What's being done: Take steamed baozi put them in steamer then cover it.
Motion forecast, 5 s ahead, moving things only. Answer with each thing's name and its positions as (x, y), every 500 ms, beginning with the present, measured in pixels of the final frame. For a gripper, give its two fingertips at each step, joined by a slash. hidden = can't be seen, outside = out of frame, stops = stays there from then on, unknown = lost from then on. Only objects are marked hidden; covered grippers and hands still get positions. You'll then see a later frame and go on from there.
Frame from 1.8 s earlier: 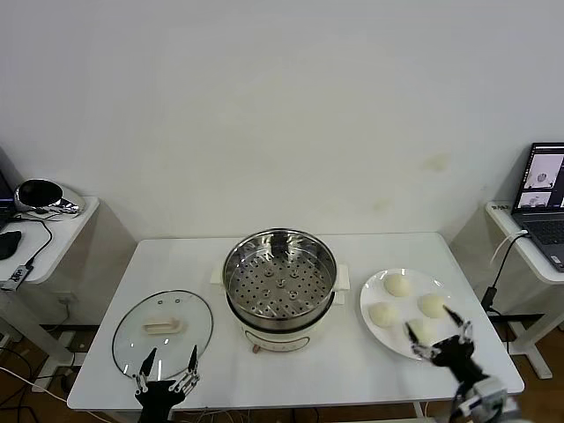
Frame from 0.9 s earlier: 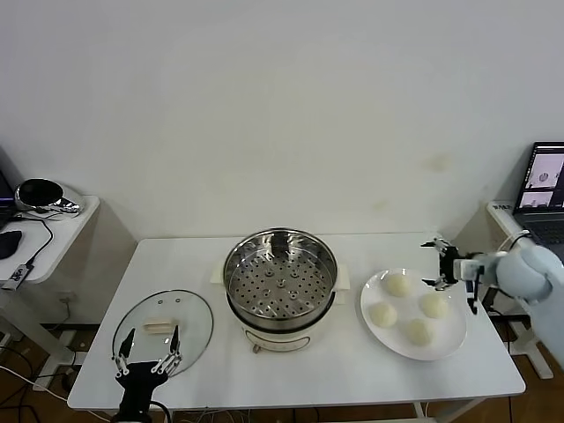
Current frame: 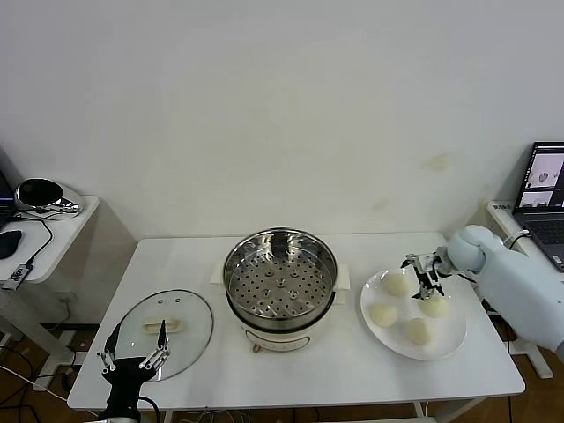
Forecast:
white steamed baozi: (397, 285) (397, 285) (396, 280) (392, 257) (367, 239) (312, 230) (284, 244) (277, 255) stops
robot's right gripper: (401, 258)/(411, 287) (396, 258)/(406, 286) (396, 262)/(403, 282) (394, 248)/(402, 268) (362, 199)/(372, 220) (297, 206)/(313, 223) (270, 231)/(291, 242) (262, 242)/(287, 250) (271, 223)/(301, 237) (340, 223)/(362, 253) (390, 257)/(407, 290)

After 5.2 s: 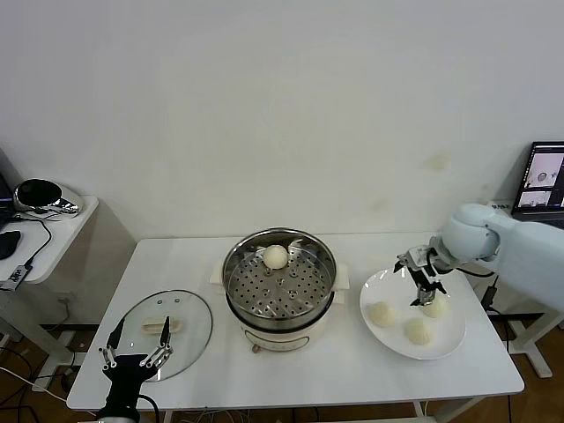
white steamed baozi: (382, 315) (382, 315) (382, 315) (373, 285) (363, 255) (335, 252) (294, 265) (253, 279) stops
robot's right gripper: (395, 265)/(410, 297) (381, 282)/(395, 313) (376, 294)/(388, 319) (382, 293)/(391, 311) (376, 242)/(383, 262) (308, 224)/(313, 246) (263, 248)/(267, 269) (249, 259)/(253, 284) (277, 231)/(285, 264) (369, 241)/(384, 275) (417, 279)/(435, 313)

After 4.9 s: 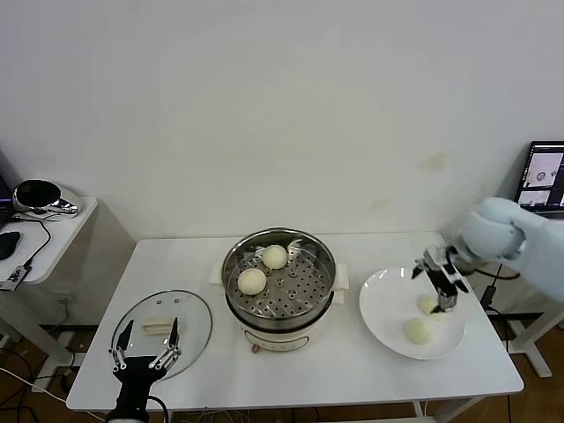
white steamed baozi: (420, 331) (420, 331) (420, 331) (419, 312) (388, 249) (308, 249) (286, 284) (277, 300) stops
robot's left gripper: (129, 302)/(172, 301) (125, 304)/(169, 301) (124, 304)/(168, 301) (124, 303)/(168, 300) (124, 300)/(168, 298) (117, 297)/(162, 293) (113, 296)/(158, 291) (113, 296)/(158, 291) (116, 293)/(161, 289) (126, 294)/(170, 292) (125, 297)/(170, 295)
robot's right gripper: (414, 271)/(431, 305) (420, 301)/(438, 335) (415, 309)/(427, 337) (416, 301)/(425, 322) (380, 231)/(389, 252) (297, 233)/(314, 252) (266, 280)/(290, 288) (261, 294)/(292, 301) (285, 255)/(319, 270) (372, 235)/(394, 266) (425, 260)/(440, 294)

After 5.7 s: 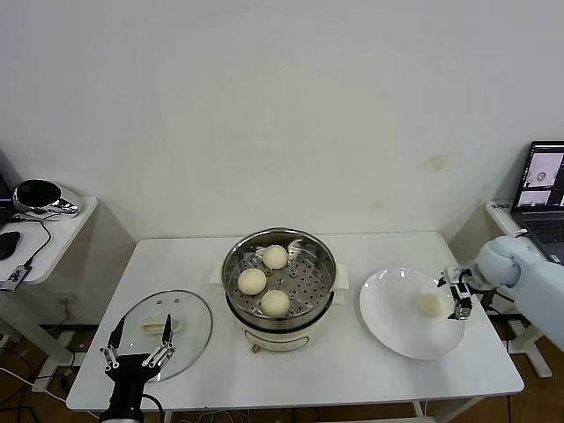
white steamed baozi: (433, 305) (433, 296) (433, 288) (412, 262) (353, 243) (311, 258) (302, 271) stops
robot's left gripper: (120, 300)/(166, 297) (120, 301)/(165, 297) (119, 300)/(164, 297) (122, 297)/(167, 294) (120, 295)/(165, 291) (115, 293)/(161, 289) (116, 291)/(162, 287) (116, 292)/(161, 287) (112, 292)/(158, 288) (110, 304)/(155, 302) (102, 303)/(140, 317)
robot's right gripper: (439, 277)/(449, 308) (432, 284)/(439, 308) (433, 281)/(438, 299) (413, 239)/(419, 260) (349, 222)/(356, 244) (310, 241)/(314, 263) (302, 252)/(305, 272) (301, 243)/(304, 274) (302, 224)/(298, 259) (311, 198)/(291, 230) (429, 226)/(392, 238)

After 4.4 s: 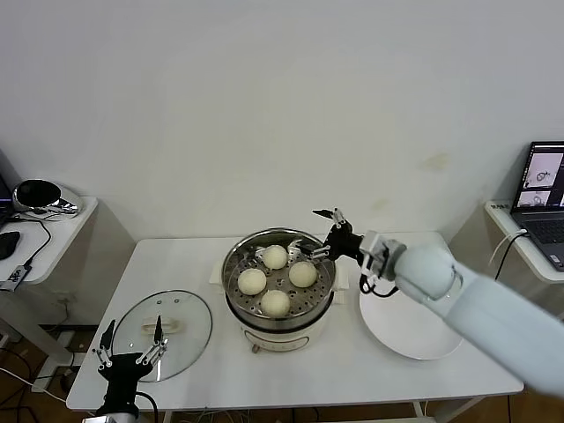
glass lid with cream handle: (163, 335) (163, 335) (163, 335) (163, 335) (163, 335) (161, 335) (149, 330) (131, 307) (159, 275) (215, 265) (258, 267)
robot's left gripper: (111, 301)/(156, 297) (100, 304)/(142, 314) (129, 299)/(146, 321) (141, 288)/(150, 311) (152, 274)/(159, 296) (157, 279)/(161, 291) (148, 281)/(149, 283) (123, 255)/(124, 257) (147, 217)/(149, 220) (217, 206)/(218, 208) (264, 211)/(264, 214)
robot's right gripper: (309, 202)/(292, 235) (396, 213)/(361, 229) (509, 270)/(463, 271) (537, 291)/(487, 288) (548, 302)/(496, 297) (546, 304)/(494, 299) (540, 304)/(489, 300) (524, 302)/(475, 301) (508, 301)/(460, 300) (492, 304)/(446, 305) (488, 305)/(443, 306)

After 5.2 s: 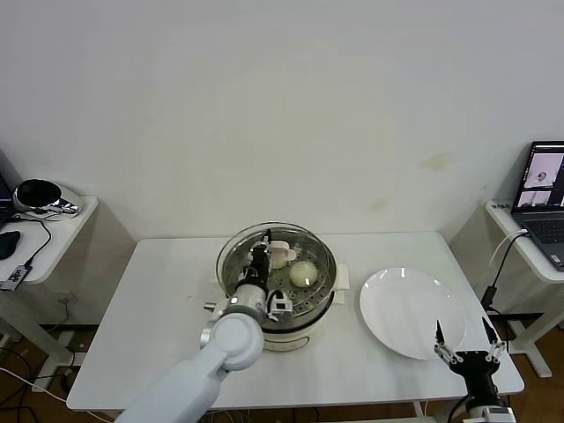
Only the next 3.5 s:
robot's left gripper: (271, 212)/(271, 215) (280, 218)/(280, 221) (283, 221)/(284, 223) (278, 216)/(281, 233) (243, 232)/(263, 260) (178, 291)/(218, 302) (141, 328)/(183, 328) (134, 339)/(176, 337)
robot's right gripper: (487, 306)/(442, 307) (486, 307)/(442, 309) (485, 308)/(441, 309) (482, 308)/(438, 310) (475, 309)/(431, 311) (444, 313)/(404, 320) (417, 321)/(378, 330) (405, 327)/(367, 335)

